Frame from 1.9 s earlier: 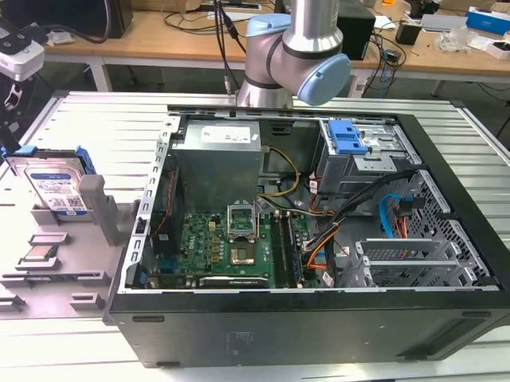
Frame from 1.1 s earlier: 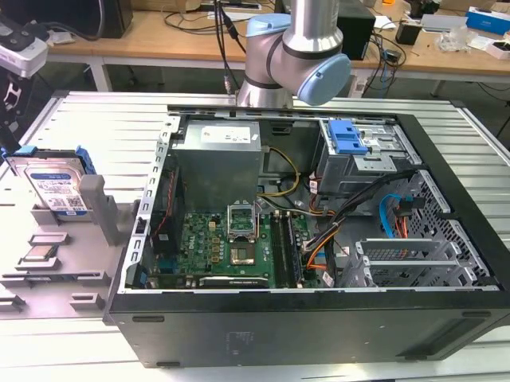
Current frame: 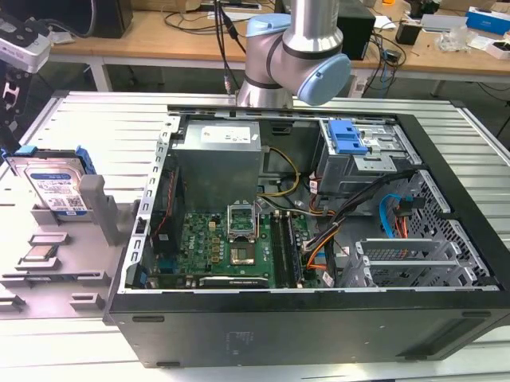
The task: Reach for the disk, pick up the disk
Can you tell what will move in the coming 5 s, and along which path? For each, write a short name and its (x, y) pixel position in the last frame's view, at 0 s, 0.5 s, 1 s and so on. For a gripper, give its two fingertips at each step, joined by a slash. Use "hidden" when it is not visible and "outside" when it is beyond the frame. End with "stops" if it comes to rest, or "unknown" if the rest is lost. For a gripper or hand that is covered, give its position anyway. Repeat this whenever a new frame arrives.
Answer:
gripper: (16, 158)/(16, 159) (16, 159)/(16, 159) (16, 159)/(16, 159) (16, 159)/(15, 159) (15, 159)/(15, 159) (15, 159)/(15, 160) (15, 160)/(15, 160) (15, 160)/(15, 160) (20, 152)/(9, 167) (23, 145)/(3, 172) (24, 143)/(4, 171)

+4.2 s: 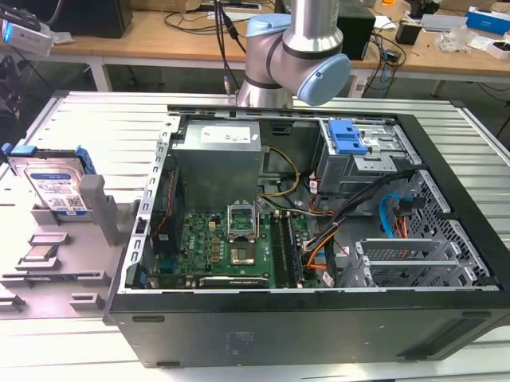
gripper: (21, 150)/(7, 169) (23, 145)/(3, 172) (25, 142)/(5, 169) (29, 143)/(12, 169) (34, 150)/(19, 176) (38, 155)/(23, 180) (43, 160)/(29, 185) (47, 164)/(33, 190) (50, 168)/(37, 193) stops

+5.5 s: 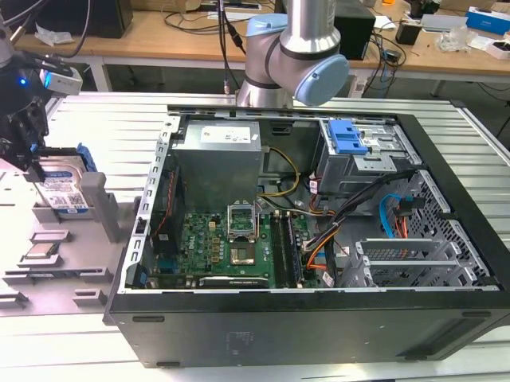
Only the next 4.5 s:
hard disk in blue caddy: (61, 181) (61, 181) (61, 181) (60, 179) (58, 175) (55, 167) (52, 161) (49, 156) (47, 150) (44, 144)
gripper: (49, 176)/(42, 188) (49, 176)/(42, 188) (49, 176)/(42, 188) (49, 176)/(42, 188) (45, 170)/(39, 182) (41, 162)/(34, 175) (37, 155)/(29, 167) (33, 148)/(25, 160) (30, 142)/(22, 154) (26, 135)/(18, 147)

